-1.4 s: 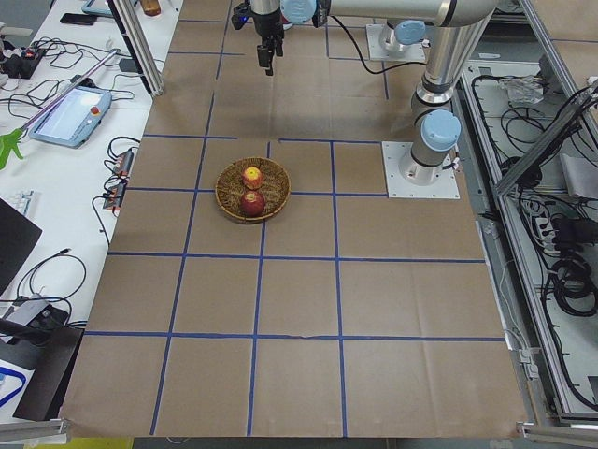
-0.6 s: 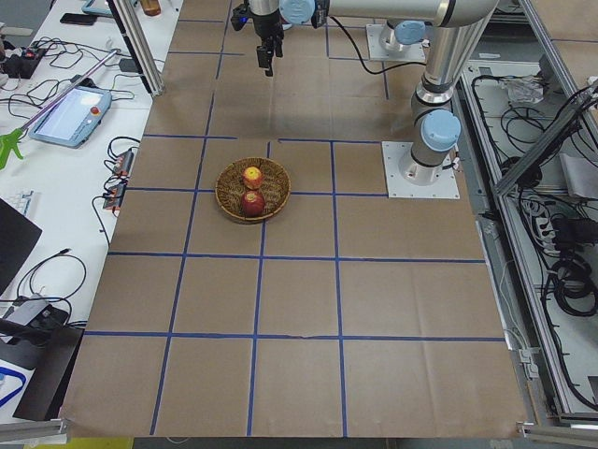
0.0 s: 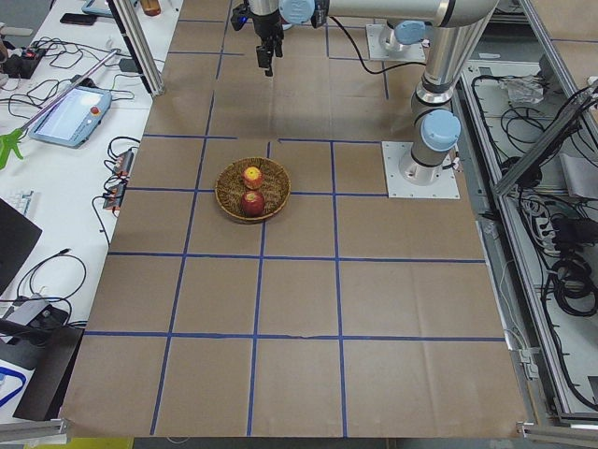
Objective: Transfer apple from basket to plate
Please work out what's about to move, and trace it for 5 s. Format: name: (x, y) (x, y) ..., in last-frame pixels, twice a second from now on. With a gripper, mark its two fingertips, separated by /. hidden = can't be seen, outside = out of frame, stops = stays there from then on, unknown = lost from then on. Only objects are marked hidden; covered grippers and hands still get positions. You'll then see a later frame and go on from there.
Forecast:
yellow-red apple: (252, 177) (252, 177) (252, 177) (252, 177) (252, 177) (252, 177) (252, 177) (252, 177) (253, 177) (255, 166) (262, 128)
robot's left gripper: (270, 76)/(280, 58) (270, 76)/(279, 58) (270, 74)/(280, 57) (260, 97)/(272, 79) (246, 148)/(263, 131) (245, 169)/(264, 153) (242, 180)/(260, 164) (244, 185)/(261, 169) (249, 187)/(265, 172) (248, 178)/(258, 169) (252, 145)/(261, 136)

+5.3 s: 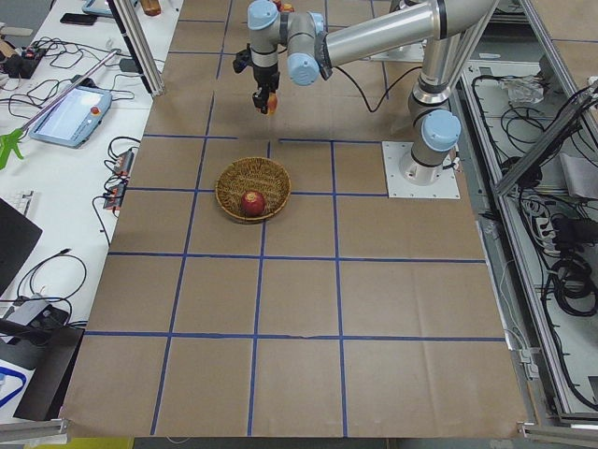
yellow-red apple: (267, 103) (279, 80) (278, 80) (276, 84) (273, 88) stops
robot's left gripper: (264, 114)/(271, 105) (279, 89)/(283, 79) (289, 83)/(292, 73) (283, 88)/(285, 78) (277, 96)/(278, 87) (275, 95)/(277, 84) (275, 83)/(278, 66) (283, 62)/(288, 45) (288, 66)/(294, 47) (285, 71)/(292, 52) (284, 72)/(291, 53)
robot's right gripper: outside outside outside outside outside outside outside outside (273, 20)/(275, 6) (269, 52)/(271, 39) (269, 82)/(271, 68)

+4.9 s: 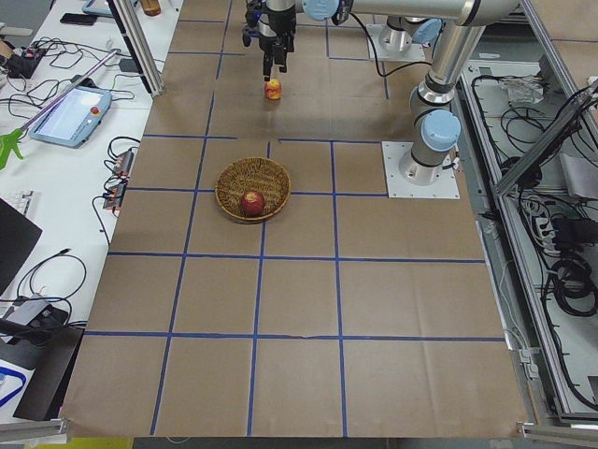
robot's right gripper: (268, 78)/(271, 64) (272, 95)/(274, 81) (272, 94)/(274, 84) (265, 73)/(266, 66) (261, 26)/(263, 19) outside outside outside (274, 1)/outside outside outside

